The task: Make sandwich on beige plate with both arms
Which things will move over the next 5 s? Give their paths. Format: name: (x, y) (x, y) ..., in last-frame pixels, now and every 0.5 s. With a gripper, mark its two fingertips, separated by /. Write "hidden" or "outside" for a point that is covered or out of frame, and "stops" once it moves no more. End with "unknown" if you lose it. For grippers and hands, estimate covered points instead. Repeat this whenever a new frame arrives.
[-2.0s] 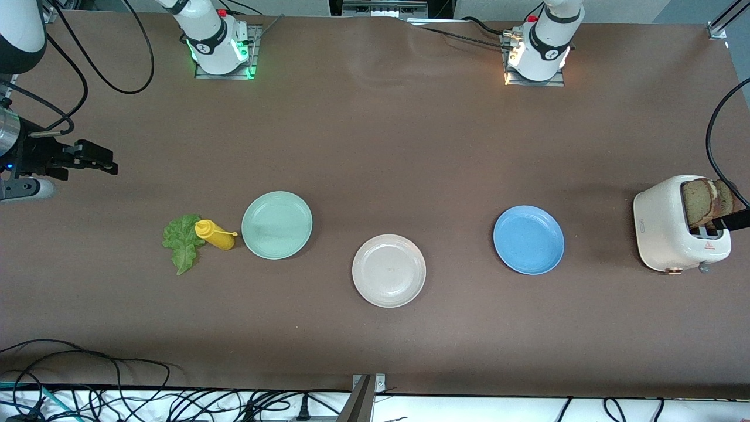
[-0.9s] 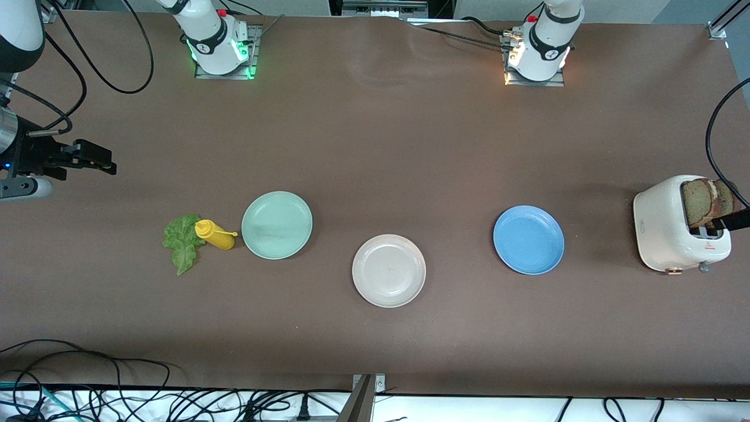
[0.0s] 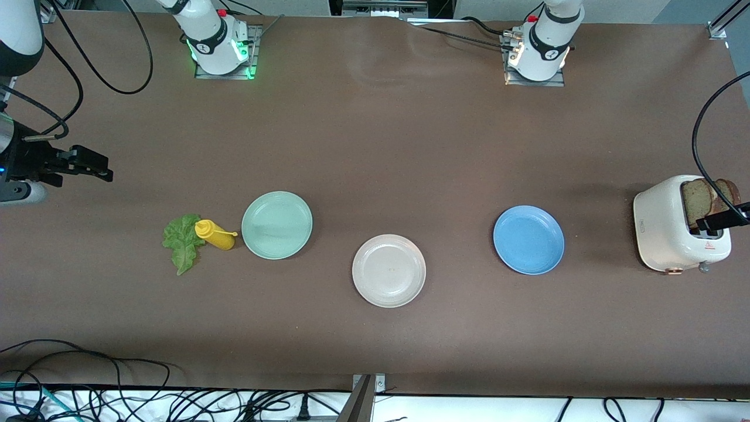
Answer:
robot's left gripper: (699, 224)/(742, 212) (694, 224)/(737, 213) (693, 224)/(736, 213) (693, 224)/(736, 213) (693, 224)/(735, 213) (677, 224)/(721, 214) (660, 223)/(703, 213) (665, 220)/(709, 209) (663, 218)/(709, 210) (671, 216)/(717, 208) (721, 205)/outside

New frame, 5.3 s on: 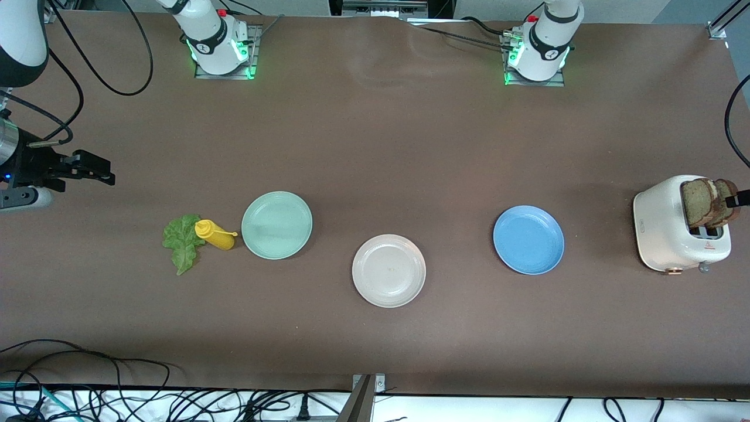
brown bread slice: (697, 205) (697, 205) (697, 205) (697, 205) (702, 205) (700, 210) (617, 228) (534, 246) (462, 261) (413, 267) (388, 271)
robot's left gripper: (728, 203)/outside (704, 212)/(741, 211) (694, 204)/(731, 204) (692, 198)/(716, 198) (706, 197)/(711, 197) (735, 195)/(739, 195) (674, 208)/(678, 208) (548, 220)/(551, 219) (455, 258)/(457, 256) (403, 262)/(405, 260) (388, 257)/(390, 256)
robot's right gripper: (65, 187)/(111, 181) (65, 187)/(110, 181) (64, 187)/(110, 181) (64, 187)/(110, 181) (64, 187)/(110, 181) (64, 187)/(109, 181) (64, 187)/(109, 181) (64, 187)/(110, 181) (64, 187)/(109, 181) (56, 187)/(101, 183) (51, 191)/(95, 188)

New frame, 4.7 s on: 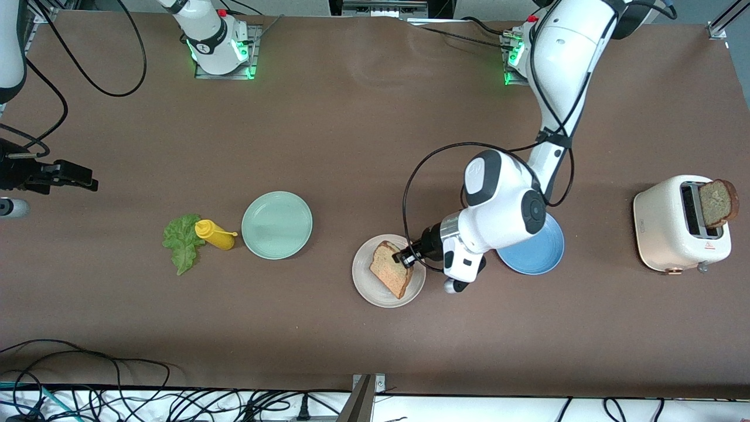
green lettuce leaf: (183, 241) (183, 241) (183, 241) (183, 241) (183, 241) (183, 241) (183, 241) (183, 241) (181, 242) (170, 233) (164, 215)
robot's left gripper: (393, 258)/(395, 256) (388, 258)/(390, 257) (383, 260)/(385, 257) (382, 265)/(400, 251) (406, 257)/(431, 240) (501, 256)/(529, 239) (599, 240)/(639, 228) (626, 229)/(670, 220) (648, 226)/(692, 216) (653, 221)/(698, 212) (656, 219)/(702, 210)
robot's right gripper: (50, 190)/(94, 187) (56, 193)/(99, 190) (81, 207)/(121, 204) (82, 207)/(122, 204) (96, 222)/(134, 219) (112, 241)/(148, 238) (130, 258)/(163, 255) (155, 252)/(185, 250) (164, 253)/(182, 248) (162, 244)/(164, 243) (142, 217)/(144, 216)

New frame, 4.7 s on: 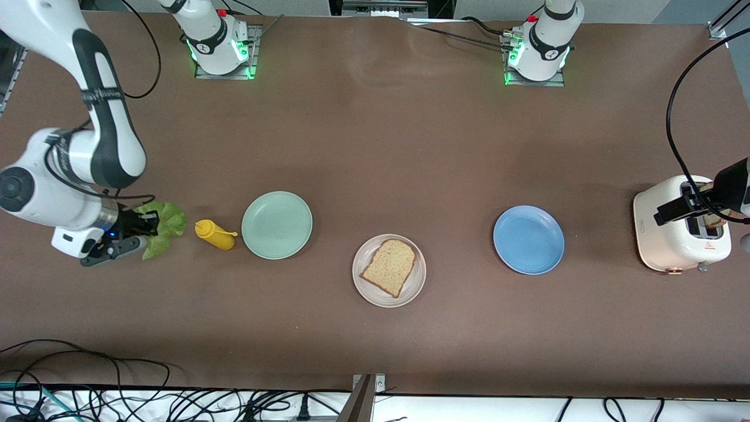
green lettuce leaf: (162, 225) (166, 208) (226, 207) (308, 235) (359, 250) (394, 254) (395, 256) (391, 261) stops
robot's left gripper: (657, 220)/(703, 210) (656, 219)/(701, 210) (656, 219)/(701, 210) (657, 218)/(702, 209) (657, 218)/(702, 209) (657, 218)/(703, 209) (656, 217)/(702, 208) (655, 217)/(701, 208) (653, 212)/(698, 203) (654, 211)/(700, 203) (698, 206)/(744, 199)
robot's right gripper: (152, 232)/(153, 232) (145, 208)/(147, 207) (219, 211)/(220, 211) (303, 246)/(305, 246) (365, 262)/(366, 263) (386, 260)/(387, 260) (389, 260)/(390, 261) (379, 268)/(380, 268) (374, 266)/(386, 269) (361, 255)/(391, 261) (312, 243)/(346, 242)

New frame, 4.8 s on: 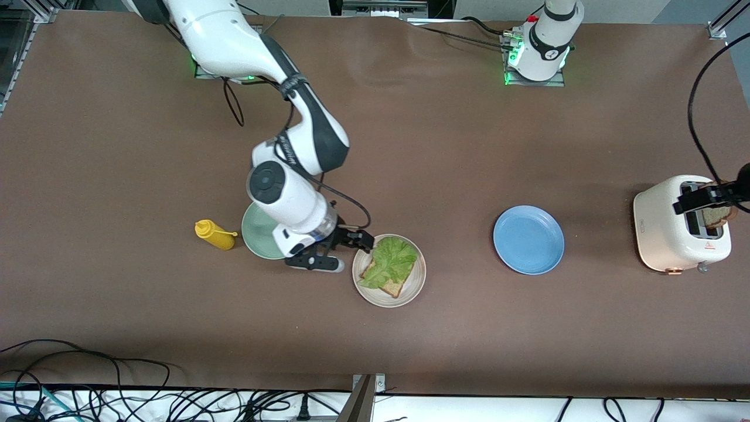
yellow mustard bottle: (216, 234) (216, 234) (216, 234) (216, 234) (216, 234) (216, 234) (217, 234) (223, 234) (224, 234) (229, 231) (238, 227)
robot's left gripper: (677, 209)/(723, 202) (722, 201)/outside (727, 206)/outside (732, 204)/outside stops
robot's right gripper: (334, 247)/(366, 250) (269, 236)/(302, 224) (200, 218)/(224, 190) (167, 218)/(178, 183) (169, 226)/(170, 192) (188, 234)/(186, 201) (205, 237)/(203, 207) (223, 245)/(221, 216) (225, 247)/(224, 218) (236, 245)/(235, 220) (237, 241)/(236, 228)

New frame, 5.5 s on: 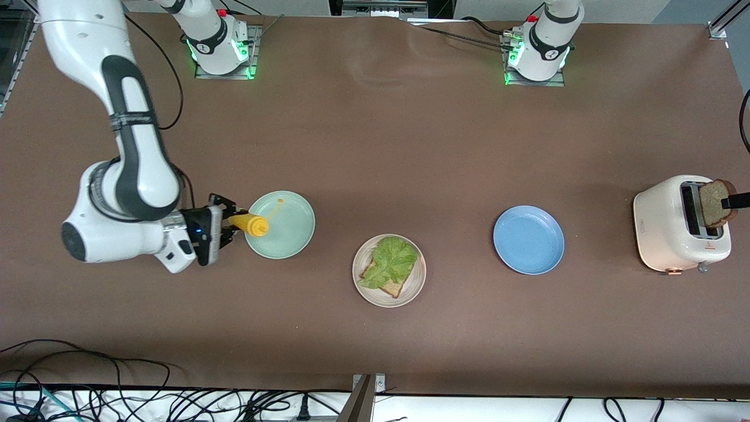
brown bread slice: (717, 204) (717, 204) (717, 204) (717, 204) (730, 202) (707, 206) (615, 214) (517, 237) (425, 260) (394, 265) (385, 263)
yellow mustard bottle: (247, 223) (297, 219) (324, 222) (317, 235) (314, 239) (309, 246) (273, 238) (243, 231) (219, 224) stops
robot's left gripper: (724, 204)/outside (716, 204)/outside (707, 203)/(734, 199) (716, 201)/(721, 201) (747, 195)/outside (725, 192)/(728, 191) (627, 201)/(629, 200) (510, 234)/(513, 232) (429, 250)/(432, 248) (394, 255)/(396, 253) (388, 253)/(390, 252)
robot's right gripper: (244, 225)/(245, 212) (275, 216)/(280, 204) (299, 221)/(305, 209) (296, 240)/(299, 228) (291, 244)/(294, 232) (285, 244)/(290, 233) (259, 235)/(263, 222) (224, 232)/(223, 219) stops

